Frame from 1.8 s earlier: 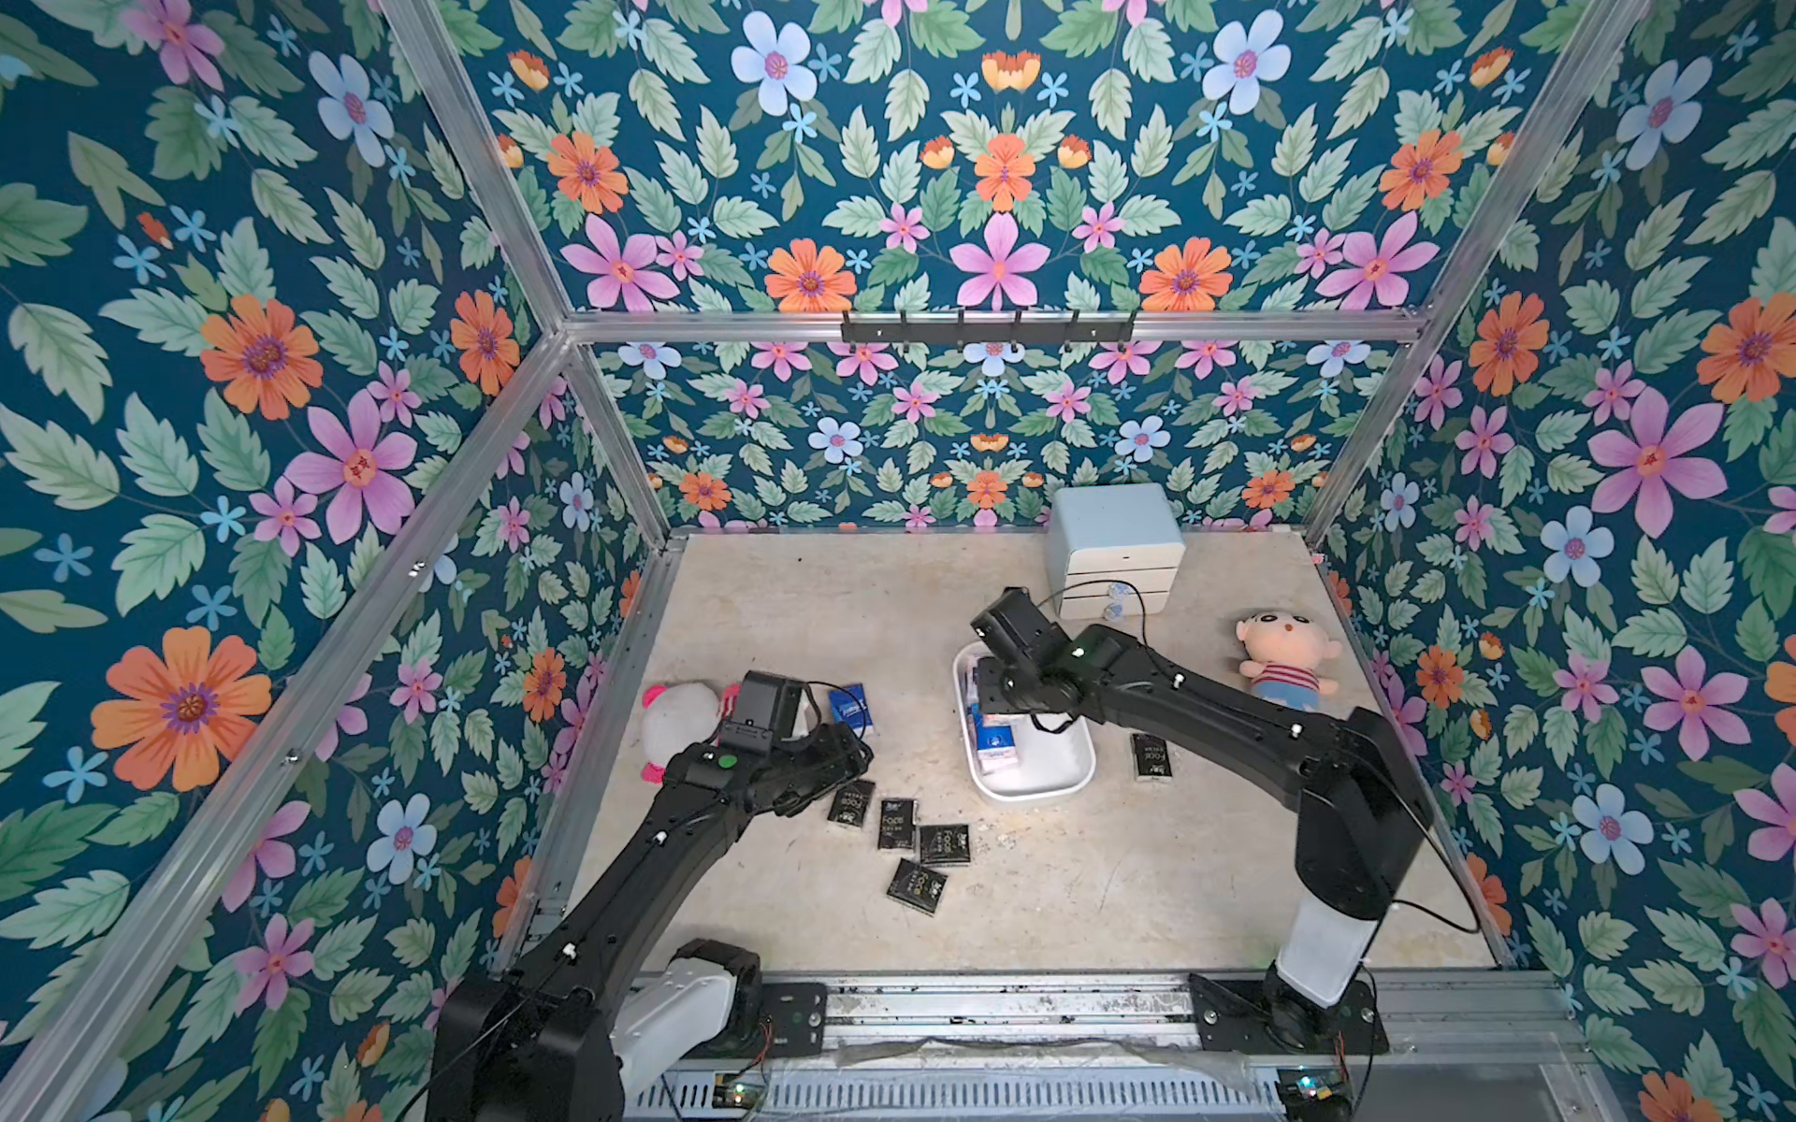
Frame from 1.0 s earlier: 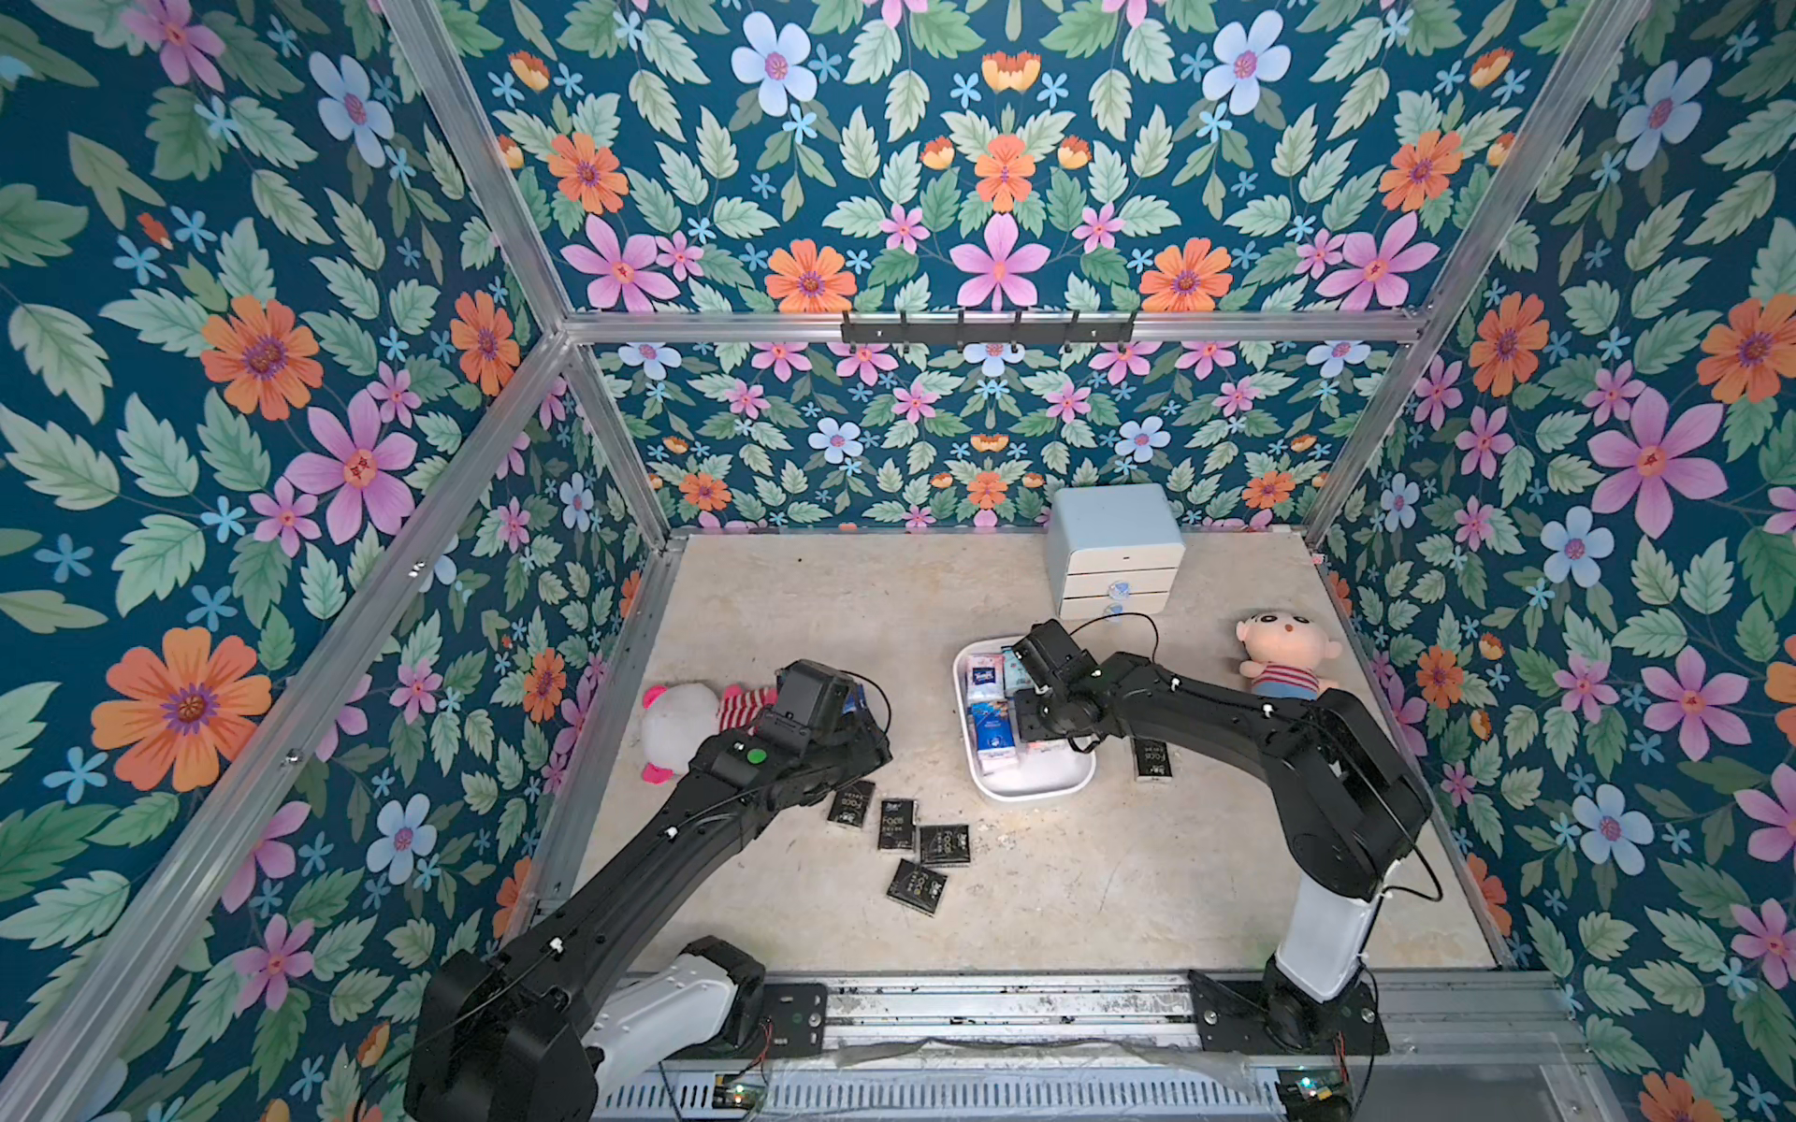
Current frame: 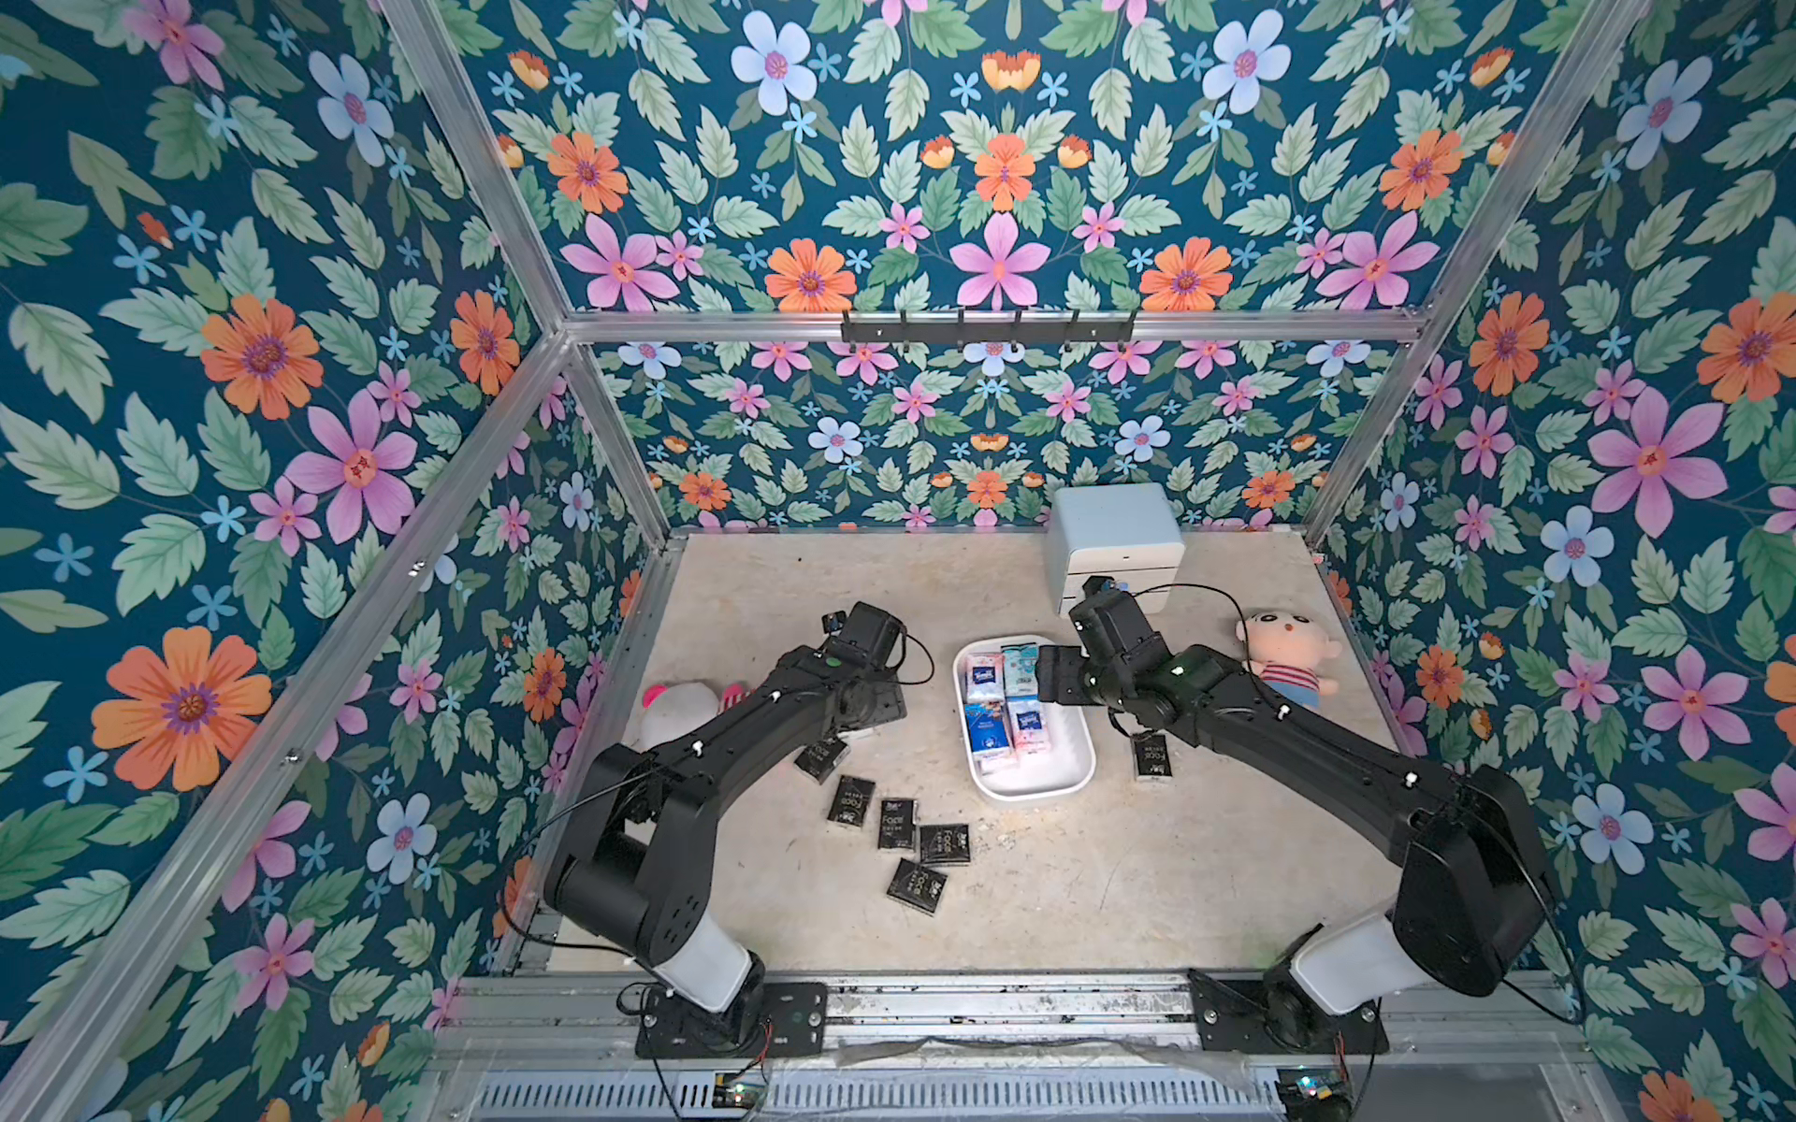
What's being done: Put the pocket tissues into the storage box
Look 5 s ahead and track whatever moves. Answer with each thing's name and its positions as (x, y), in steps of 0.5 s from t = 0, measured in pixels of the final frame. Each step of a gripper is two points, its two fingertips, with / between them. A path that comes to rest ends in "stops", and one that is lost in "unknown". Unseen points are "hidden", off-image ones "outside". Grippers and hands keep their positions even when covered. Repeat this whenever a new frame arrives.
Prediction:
blue tissue pack: hidden (848, 715) (848, 715) hidden hidden hidden (1030, 724) (1035, 719) (1048, 755) (1052, 767) (1034, 746)
white storage box: (1021, 718) (1021, 718) (1021, 718) (1021, 718) (1021, 718) (1021, 718) (1021, 718) (1026, 718) (1039, 755) (1044, 767) (1026, 748)
left gripper: (856, 710)/(890, 715) (836, 710)/(873, 707) (834, 715)/(870, 712) (895, 693)/(929, 693) (998, 709)/(1035, 707) (1015, 717)/(1054, 714) (1013, 704)/(1061, 698) (867, 704)/(905, 698) (828, 716)/(862, 706) (823, 718)/(856, 712) (816, 718)/(848, 723)
right gripper: (1041, 665)/(1044, 698) (1078, 665)/(1072, 696) (1078, 659)/(1072, 690) (1100, 672)/(1094, 702) (1120, 685)/(1117, 716) (1127, 694)/(1124, 724) (1111, 698)/(1108, 726) (1084, 693)/(1084, 719) (1083, 739)/(1085, 764) (1088, 753)/(1091, 781) (1069, 724)/(1071, 750)

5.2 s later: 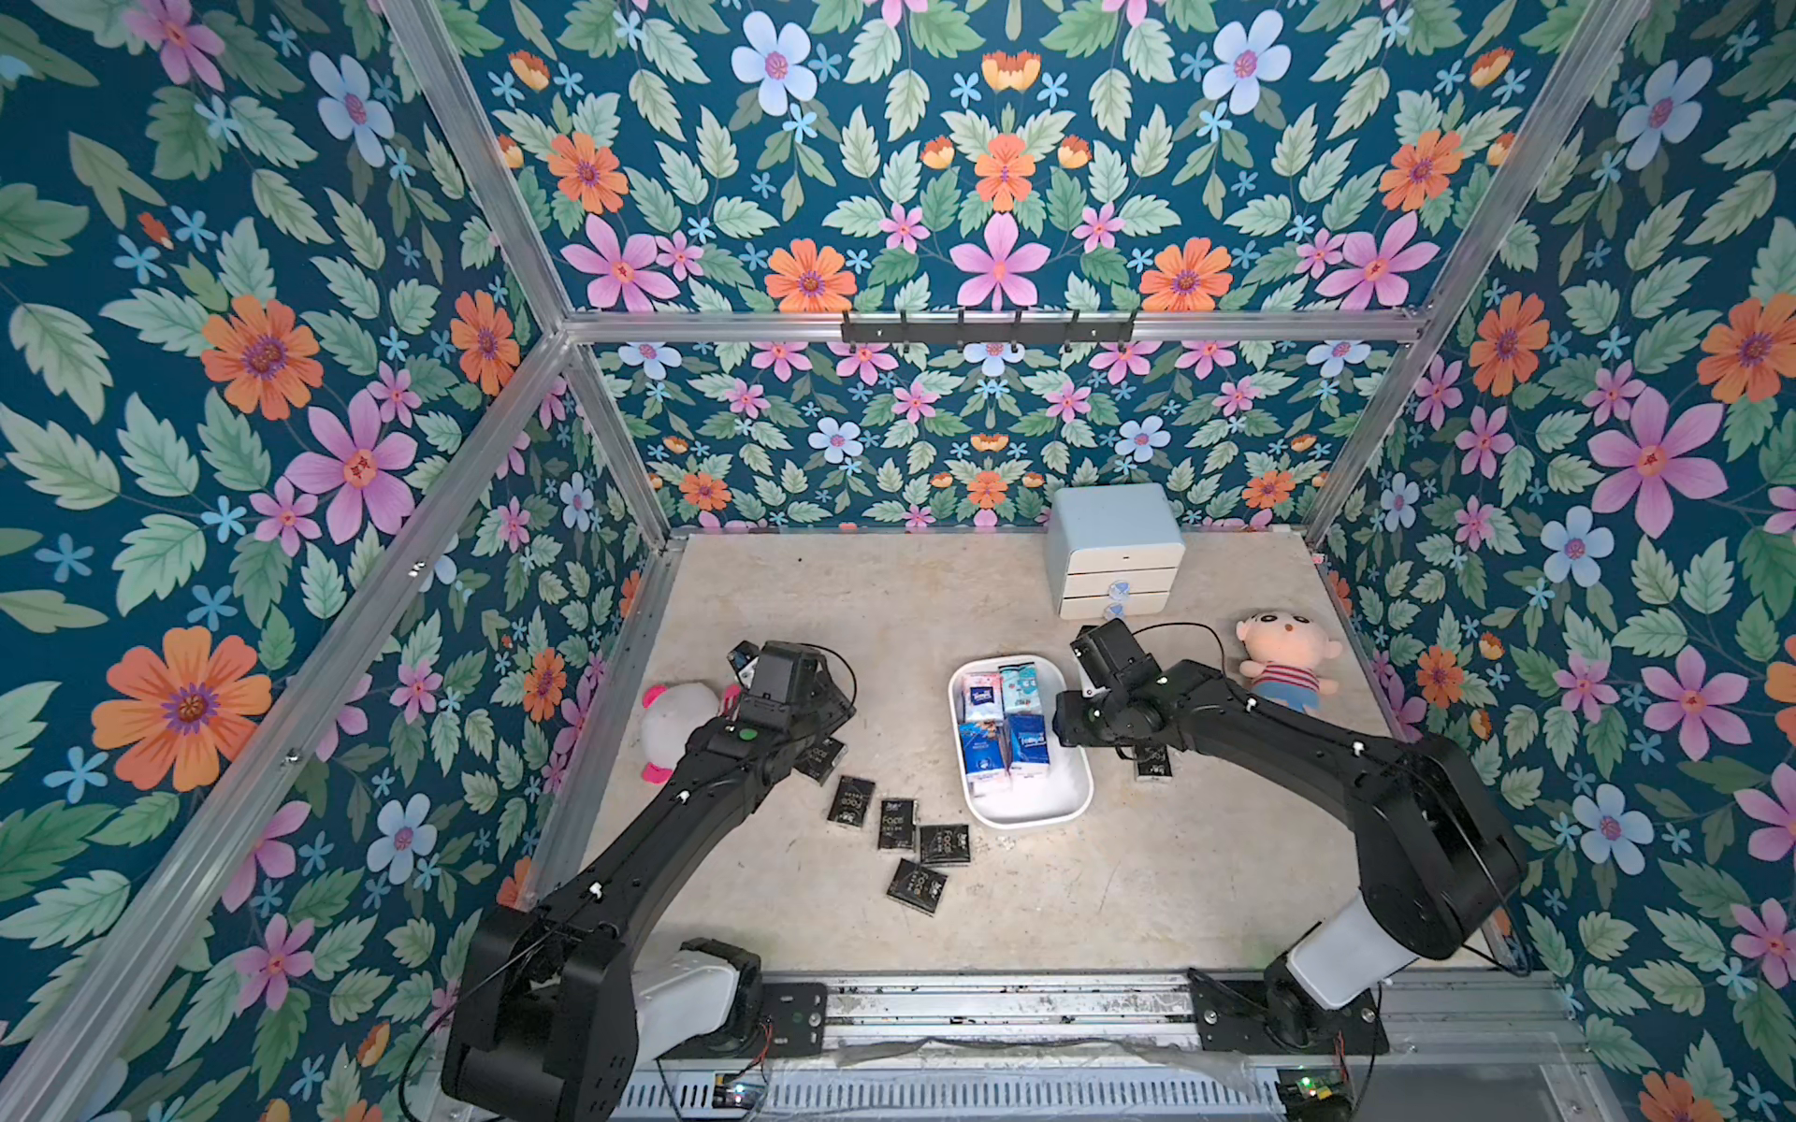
black tissue pack: (1151, 755) (1151, 755) (1151, 753) (1151, 746) hidden (1057, 692) stops
left gripper: (814, 718)/(845, 726) (849, 714)/(878, 724) (883, 712)/(911, 724) (881, 723)/(909, 737) (874, 737)/(902, 751) (854, 757)/(882, 771) (825, 751)/(855, 768) (804, 745)/(837, 764) stops
right gripper: (1061, 712)/(1064, 738) (1100, 724)/(1119, 744) (1129, 751)/(1167, 758) (1124, 732)/(1155, 742) (1089, 676)/(1094, 704) (1051, 678)/(1057, 706) (1061, 677)/(1063, 708) stops

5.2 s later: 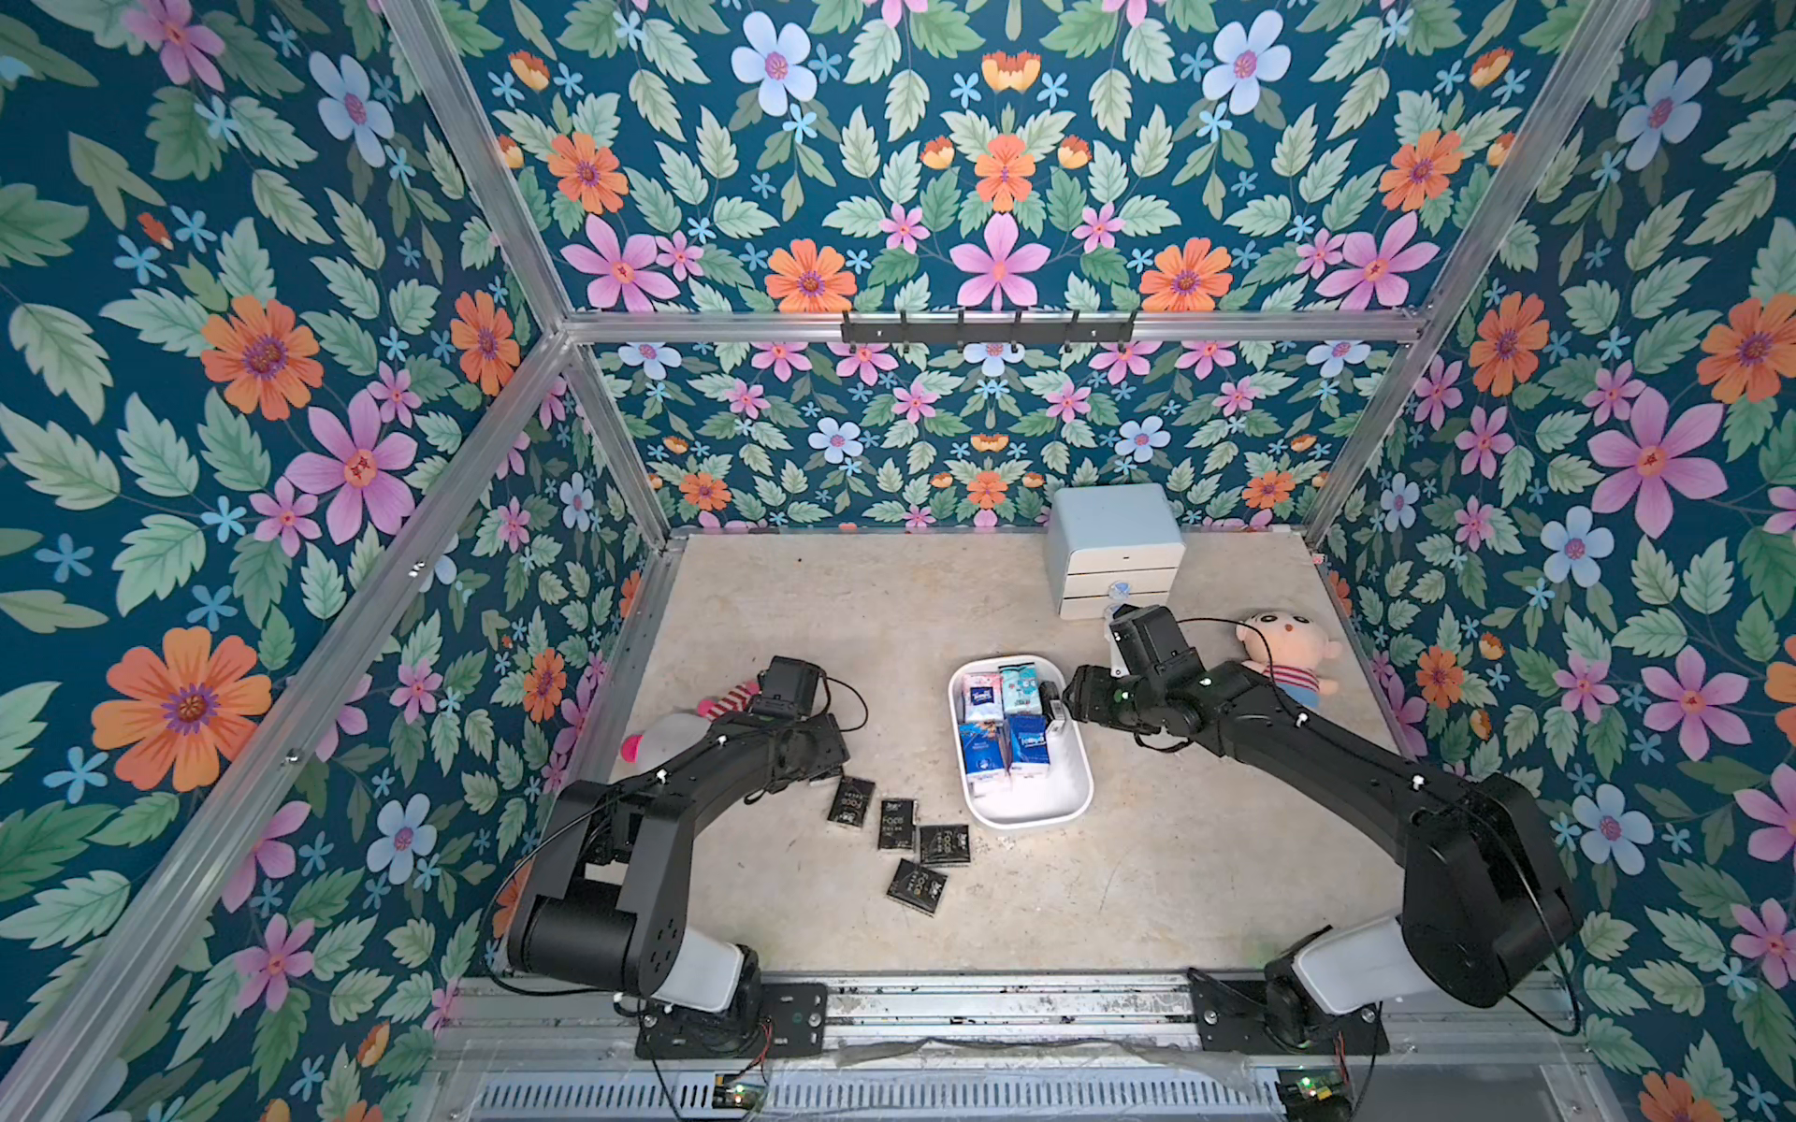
blue tissue pack: (1027, 738) (1027, 738) (1027, 738) (1027, 738) hidden hidden (1027, 738) (1027, 738) (1027, 738) (1019, 704) (1016, 693)
black tissue pack: (822, 757) hidden hidden hidden hidden hidden (1061, 757) (1061, 757) (1061, 757) (1050, 721) (1047, 707)
black tissue pack: (1050, 698) (1050, 698) (1050, 698) (1050, 698) hidden hidden hidden (1050, 698) (1050, 698) (1044, 668) (1036, 656)
white storage box: (1019, 741) (1019, 741) (1019, 741) (1019, 741) (1019, 741) (1019, 741) (1019, 741) (1019, 741) (1019, 741) (1010, 701) (1005, 690)
left gripper: (808, 752)/(842, 763) (826, 751)/(859, 762) (861, 750)/(892, 759) (943, 741)/(974, 746) (1006, 742)/(1037, 744) (1043, 738)/(1077, 737) (1007, 729)/(1045, 729) (923, 729)/(957, 735) (856, 785)/(887, 799) (839, 799)/(870, 813) (831, 813)/(856, 830)
right gripper: (1072, 682)/(1072, 715) (1079, 684)/(1079, 718) (1087, 690)/(1087, 723) (1100, 701)/(1100, 735) (1121, 719)/(1123, 752) (1127, 730)/(1130, 764) (1111, 740)/(1115, 774) (1097, 760)/(1103, 794) (1089, 757)/(1092, 783) (1075, 718)/(1075, 746) (1055, 701)/(1061, 732)

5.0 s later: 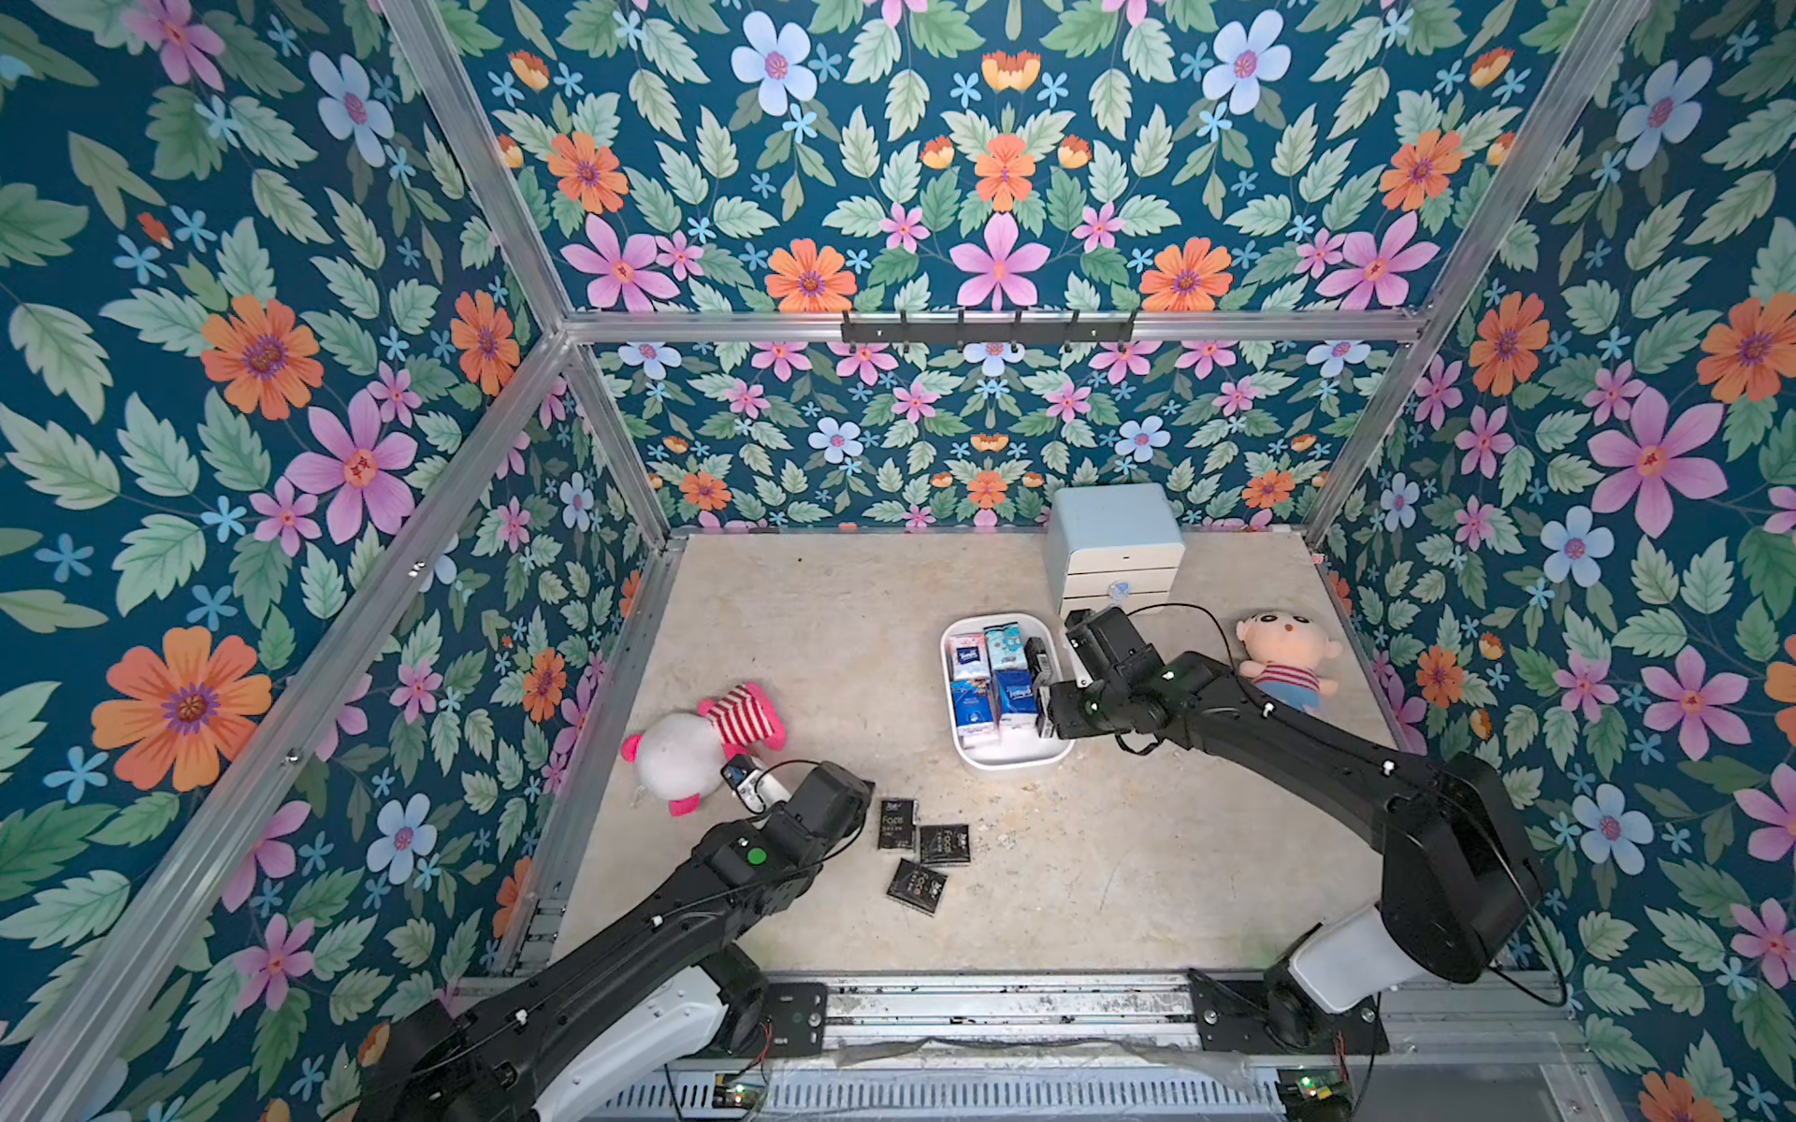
black tissue pack: (943, 841) (943, 841) (943, 841) hidden hidden hidden hidden (991, 738) (1009, 748) stops
left gripper: (831, 813)/(856, 830) (804, 800)/(827, 820) (805, 782)/(825, 802) (805, 779)/(825, 799) (805, 774)/(825, 793) (817, 752)/(836, 771) (819, 769)/(839, 788) (817, 774)/(836, 794) (822, 756)/(842, 775) (805, 769)/(825, 788) (795, 800)/(814, 820)
right gripper: (1055, 701)/(1061, 732) (976, 825)/(1003, 858) (938, 844)/(975, 873) (925, 845)/(960, 869) (917, 838)/(951, 859) (948, 780)/(976, 808) (985, 710)/(1002, 741) (976, 726)/(1002, 752) (971, 719)/(994, 749) (915, 850)/(954, 878) (889, 913)/(930, 944)

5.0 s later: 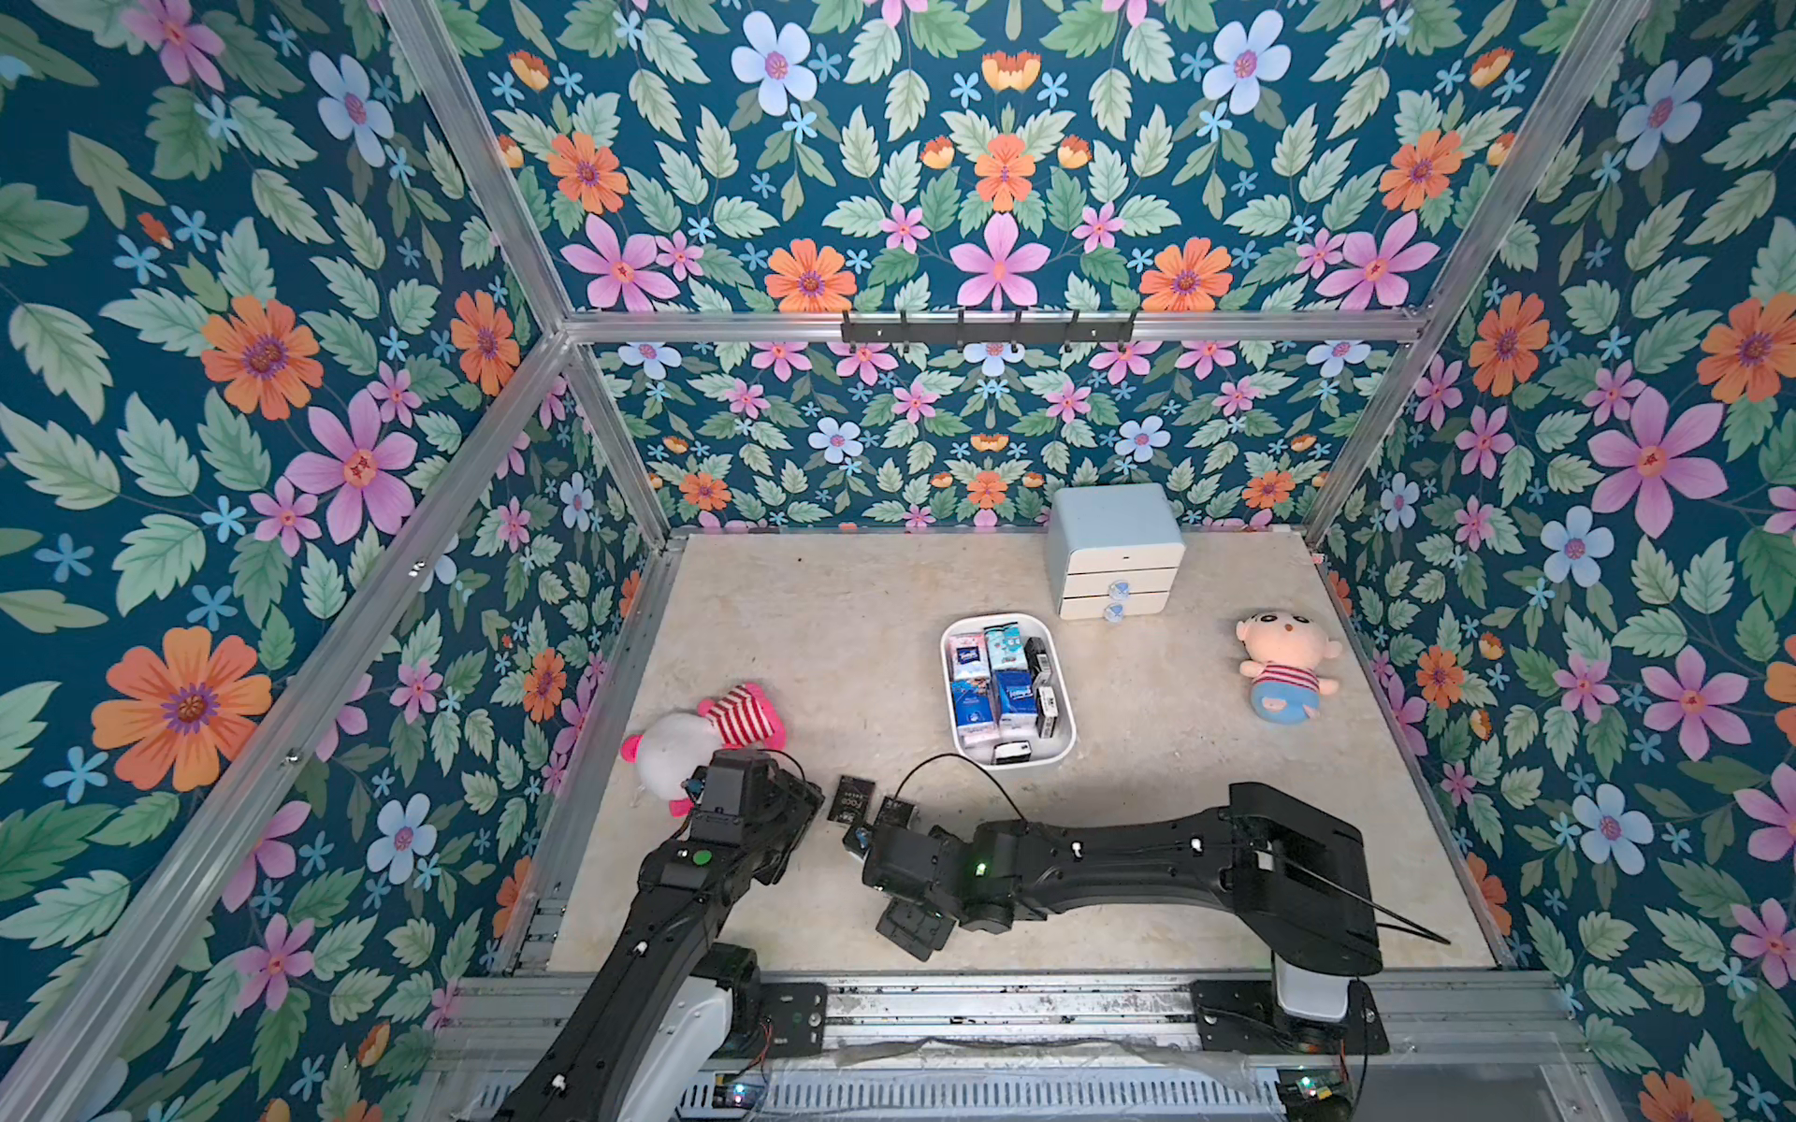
left gripper: (794, 802)/(814, 822) (789, 816)/(808, 836) (800, 790)/(820, 810) (825, 741)/(846, 760) (847, 720)/(873, 738) (848, 730)/(878, 746) (858, 772)/(897, 778) (842, 788)/(880, 795) (847, 790)/(882, 799) (907, 756)/(940, 766) (965, 724)/(996, 735)
right gripper: (887, 917)/(929, 948) (901, 906)/(934, 931) (922, 824)/(952, 846) (981, 723)/(1005, 745) (1002, 705)/(1023, 729) (1014, 709)/(1029, 739) (1027, 718)/(1036, 752) (1030, 716)/(1039, 750) (1037, 715)/(1045, 749) (1054, 715)/(1059, 749) (1069, 715)/(1072, 749)

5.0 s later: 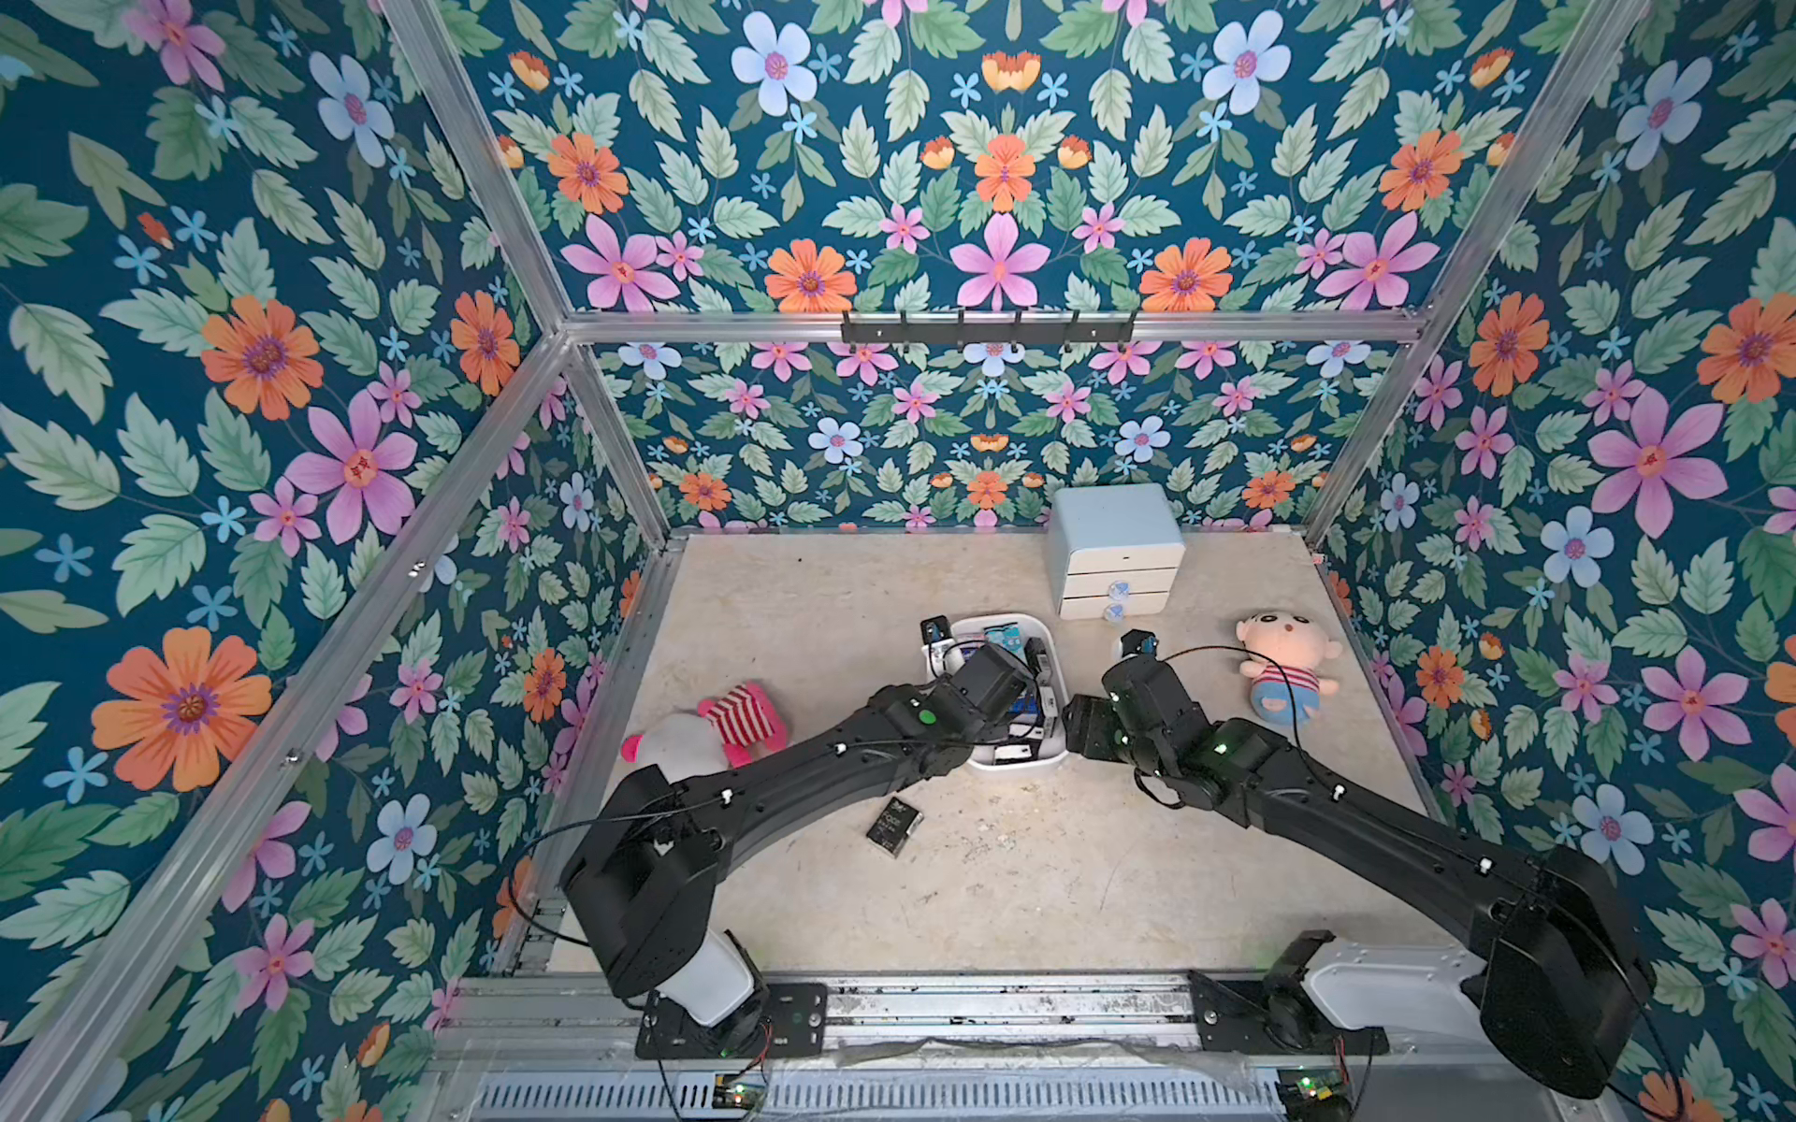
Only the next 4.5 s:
left gripper: (962, 724)/(993, 735) (979, 738)/(1010, 746) (971, 735)/(1010, 746) (918, 777)/(957, 785) (893, 826)/(938, 839) (880, 821)/(930, 838) (872, 815)/(918, 832) (882, 801)/(921, 817) (944, 755)/(978, 766) (1027, 732)/(1064, 738)
right gripper: (1069, 715)/(1072, 749) (1072, 715)/(1075, 749) (1072, 715)/(1075, 749) (1066, 715)/(1069, 749) (1064, 715)/(1067, 749) (1066, 715)/(1069, 749) (1066, 715)/(1069, 749) (1075, 713)/(1078, 746) (1106, 699)/(1107, 733) (1111, 696)/(1111, 729)

